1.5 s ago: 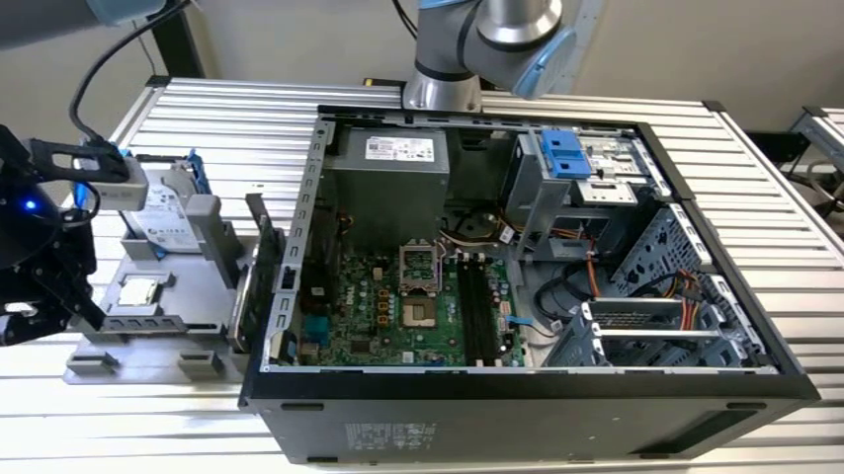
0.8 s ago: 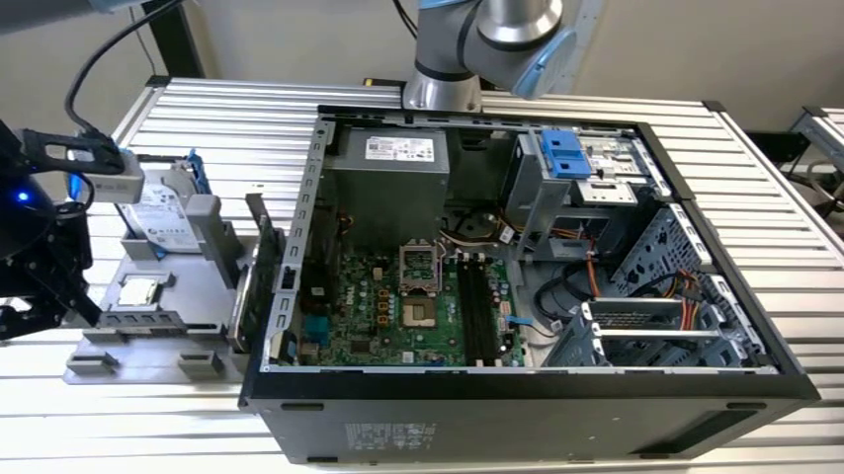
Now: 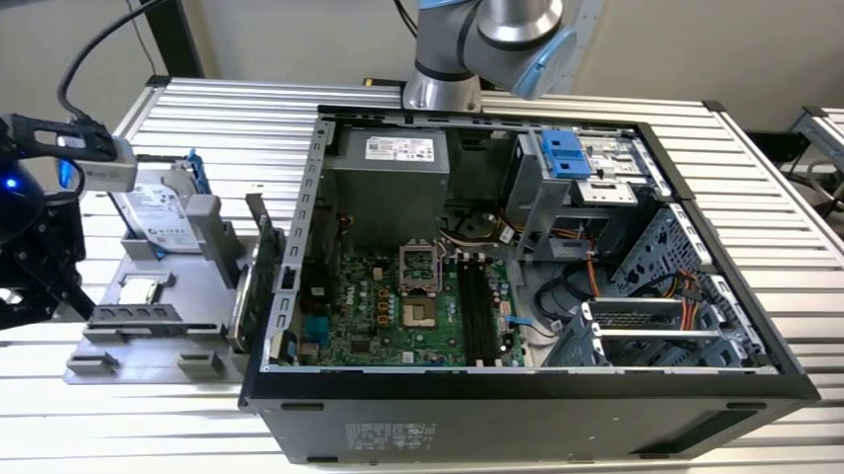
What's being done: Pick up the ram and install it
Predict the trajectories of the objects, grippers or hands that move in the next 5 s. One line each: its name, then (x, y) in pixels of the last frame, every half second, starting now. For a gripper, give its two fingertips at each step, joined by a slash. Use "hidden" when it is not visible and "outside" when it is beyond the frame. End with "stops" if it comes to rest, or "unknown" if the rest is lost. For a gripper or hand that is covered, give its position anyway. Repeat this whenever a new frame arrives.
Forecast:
RAM module: (104, 313) (100, 309) (96, 304) (90, 298) (83, 293) (78, 288) (73, 283) (67, 275) (60, 268) (51, 259) (43, 252)
gripper: (78, 313)/(78, 313) (73, 309)/(73, 309) (69, 304)/(69, 304) (63, 299)/(63, 299) (57, 292)/(57, 292) (52, 287)/(52, 287) (48, 282)/(48, 282) (40, 275)/(40, 275) (32, 267)/(32, 267) (24, 258)/(24, 258) (16, 250)/(16, 250)

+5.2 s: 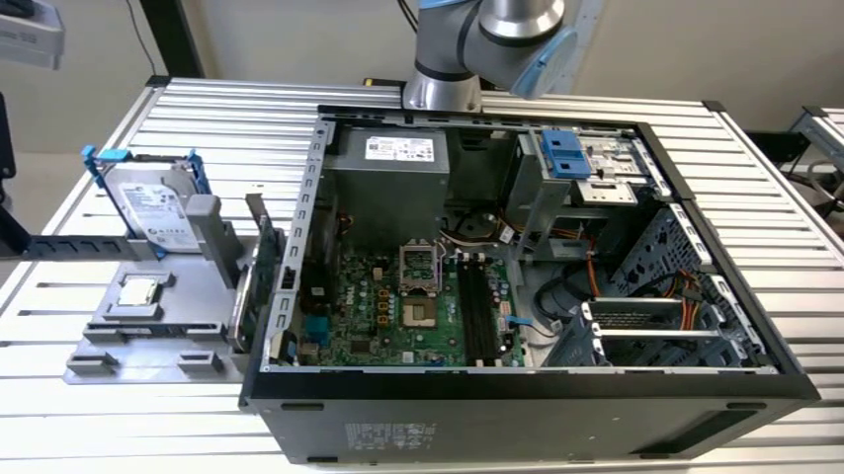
RAM module: (40, 249) (36, 245) (31, 242) (27, 238) (23, 235) (25, 234) (35, 234) (55, 235) (79, 236) (100, 236) (121, 236)
gripper: (13, 247)/(13, 247) (8, 242)/(8, 242) (7, 241)/(7, 241) (7, 241)/(7, 241) (0, 234)/(0, 234) outside (9, 233)/(9, 233) (31, 233)/(31, 233) (55, 234)/(55, 234) (81, 234)/(81, 234) (107, 234)/(107, 234)

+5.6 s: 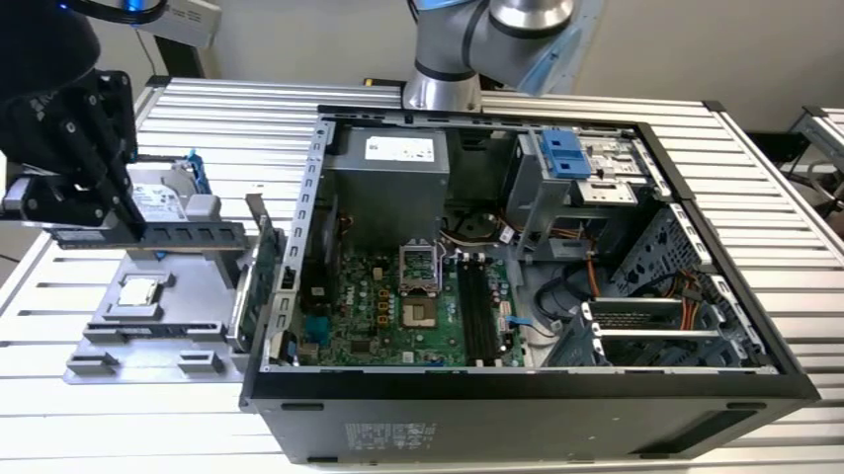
RAM module: (146, 236) (166, 235) (186, 235) (206, 234) (233, 233) (264, 232) (296, 231) (327, 231) (355, 230) (381, 229) (406, 229)
gripper: (131, 234)/(131, 234) (144, 235)/(144, 235) (161, 234)/(161, 234) (186, 233)/(186, 233) (219, 232)/(219, 232) (252, 231)/(252, 231) (282, 230)/(282, 230) (311, 230)/(311, 230) (339, 229)/(339, 229) (366, 229)/(366, 229) (389, 229)/(389, 229)

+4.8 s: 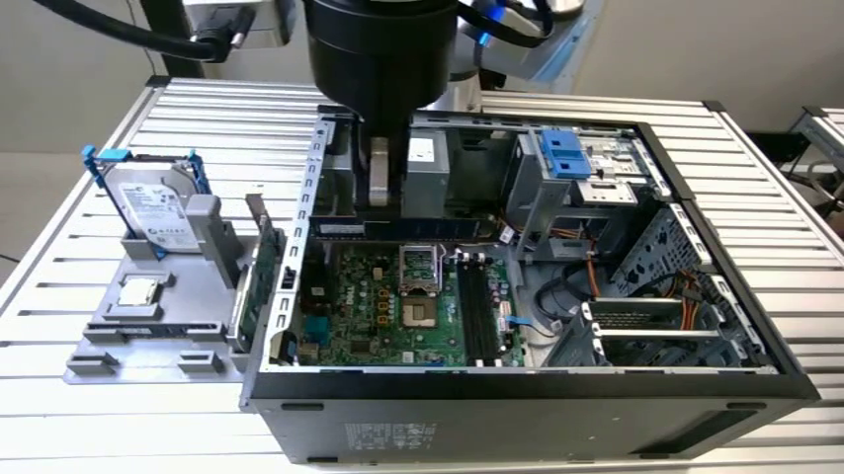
RAM module: (397, 229) (419, 229) (441, 228) (460, 227) (477, 226) (495, 226) (508, 226) (514, 227) stops
gripper: (380, 229)/(380, 229) (402, 228)/(402, 228) (424, 228)/(424, 228) (443, 227)/(443, 227) (459, 226)/(459, 226) (475, 226)/(475, 226) (490, 226)/(490, 226) (493, 227)/(493, 227) (494, 227)/(494, 227) stops

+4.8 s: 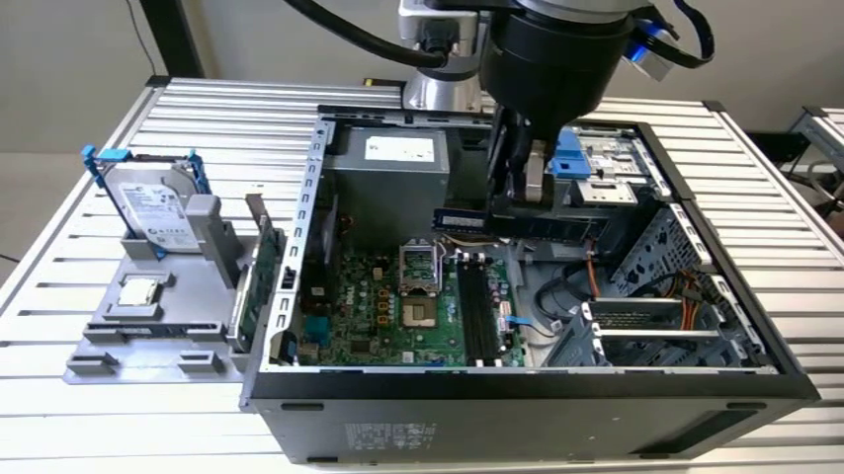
RAM module: (516, 226) (515, 214) (515, 204) (516, 197) (518, 191) (520, 184) stops
gripper: (494, 224)/(494, 224) (495, 214)/(495, 214) (497, 200)/(497, 200) (499, 189)/(499, 189) (503, 188)/(503, 188) (505, 184)/(505, 184) stops

